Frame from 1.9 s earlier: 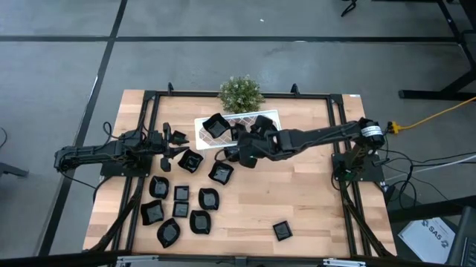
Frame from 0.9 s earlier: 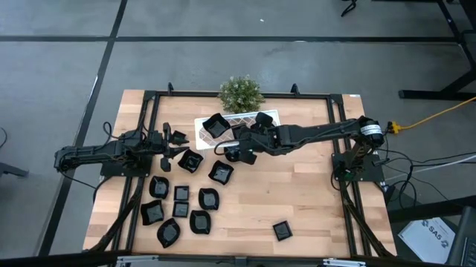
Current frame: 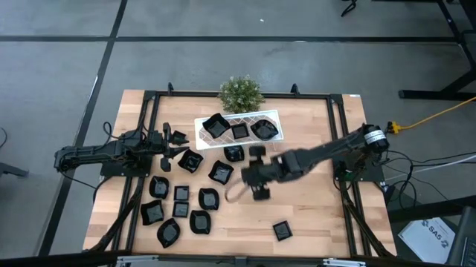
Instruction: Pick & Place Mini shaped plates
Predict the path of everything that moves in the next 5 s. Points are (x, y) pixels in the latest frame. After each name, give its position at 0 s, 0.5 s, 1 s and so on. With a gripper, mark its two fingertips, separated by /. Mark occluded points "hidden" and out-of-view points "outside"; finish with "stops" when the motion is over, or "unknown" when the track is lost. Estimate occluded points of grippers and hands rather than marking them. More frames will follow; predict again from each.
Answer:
robot's right gripper: (246, 174)/(246, 168) (260, 190)/(259, 184) (268, 197)/(267, 190) (268, 197)/(267, 191) (271, 194)/(270, 188) (282, 214)/(281, 211) (291, 223)/(290, 222) (298, 231)/(298, 229) (299, 231)/(299, 230) (296, 236)/(296, 234) (291, 241)/(290, 239)

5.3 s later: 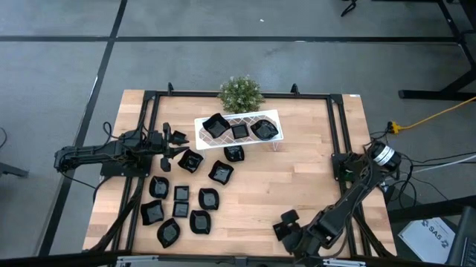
black square mini plate: (283, 231) (283, 231) (281, 230) (281, 225) (277, 218) (268, 213) (253, 202) (240, 173) (239, 141) (240, 132) (240, 131)
robot's right gripper: (290, 246)/(287, 239) (286, 245)/(282, 236) (283, 239)/(282, 238) (281, 232)/(281, 231) (279, 225)/(279, 225) (269, 221)/(269, 221) (255, 208)/(255, 208) (240, 178)/(240, 178) (240, 143)/(240, 143) (242, 134)/(242, 134) (241, 135)/(241, 132)

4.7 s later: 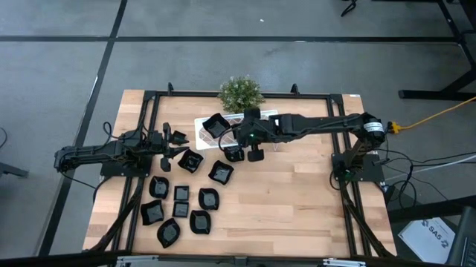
robot's right gripper: (242, 135)/(242, 133) (240, 140)/(240, 136) (239, 157)/(238, 151) (252, 196)/(249, 190) (259, 212)/(257, 206) (253, 203)/(251, 198) (249, 193)/(248, 188) (248, 192)/(248, 187) (246, 190)/(245, 185) (239, 178)/(238, 174) (239, 166)/(239, 162)

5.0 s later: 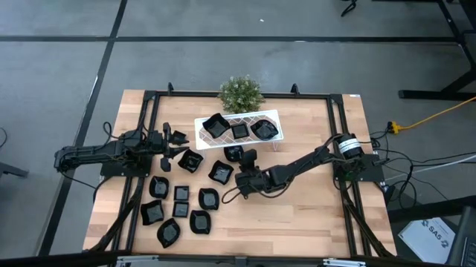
black leaf-shaped mini plate: (234, 153) (234, 153) (234, 153) (234, 153) (234, 153) (238, 156) (244, 161) (246, 171) stops
robot's right gripper: (239, 166)/(239, 162) (239, 163)/(239, 159) (238, 162)/(238, 158) (238, 160)/(238, 156) (238, 159)/(238, 158) (241, 165)/(241, 165) (248, 169)/(248, 168) (250, 180)/(250, 180) (250, 182)/(250, 182) (248, 189)/(248, 189) (253, 183)/(253, 183)

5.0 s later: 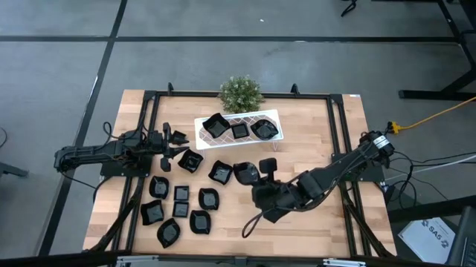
black leaf-shaped mini plate: (246, 174) (252, 149) (257, 132) (249, 132) (250, 131) (263, 128) stops
robot's right gripper: (253, 183)/(253, 183) (257, 158)/(257, 158) (261, 141)/(261, 141) (263, 136)/(263, 136) (249, 143)/(249, 143) (270, 135)/(270, 135) (272, 141)/(272, 141) (272, 136)/(271, 136) (270, 138)/(269, 133) (270, 140)/(269, 133) (267, 159)/(267, 151)

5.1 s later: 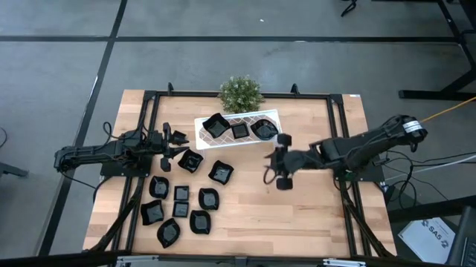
robot's right gripper: (265, 165)/(265, 157) (257, 191)/(256, 183) (252, 196)/(251, 189) (251, 197)/(250, 190) (251, 197)/(250, 190) (247, 203)/(245, 195) (236, 213)/(233, 206) (230, 203)/(228, 196) (233, 188)/(229, 180) (229, 183)/(225, 178) (228, 180)/(226, 177)

